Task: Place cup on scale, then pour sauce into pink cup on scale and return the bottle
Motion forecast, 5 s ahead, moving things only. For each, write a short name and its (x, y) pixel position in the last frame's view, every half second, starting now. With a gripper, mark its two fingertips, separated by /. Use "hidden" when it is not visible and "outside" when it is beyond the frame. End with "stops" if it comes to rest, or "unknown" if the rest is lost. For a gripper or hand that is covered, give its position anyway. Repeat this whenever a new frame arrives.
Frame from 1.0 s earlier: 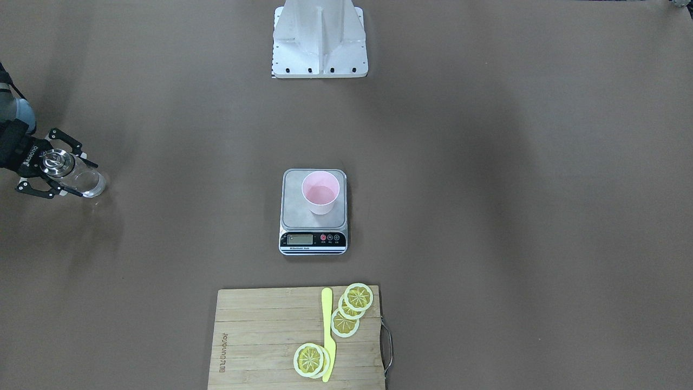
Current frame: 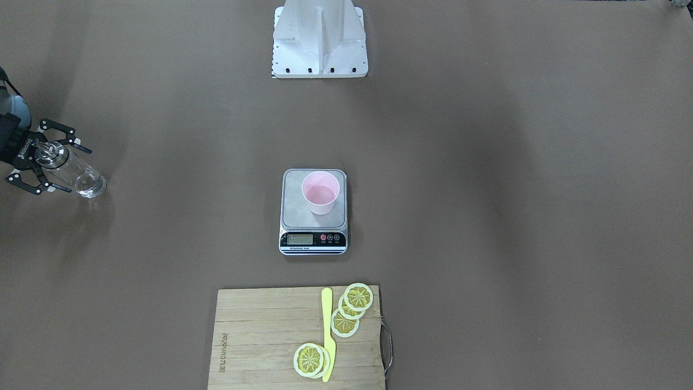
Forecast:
robot's right gripper: (92, 154)/(73, 190) (70, 142)/(49, 176) (30, 128)/(6, 162) (7, 132)/outside outside outside outside outside outside outside outside

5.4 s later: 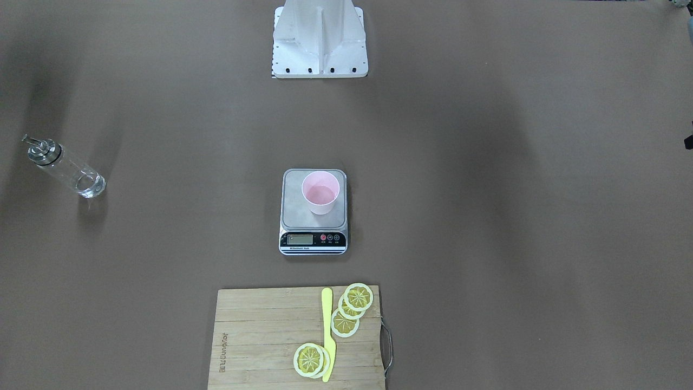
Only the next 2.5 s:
robot's left gripper: outside/(689, 146) outside/(691, 142) outside outside outside outside

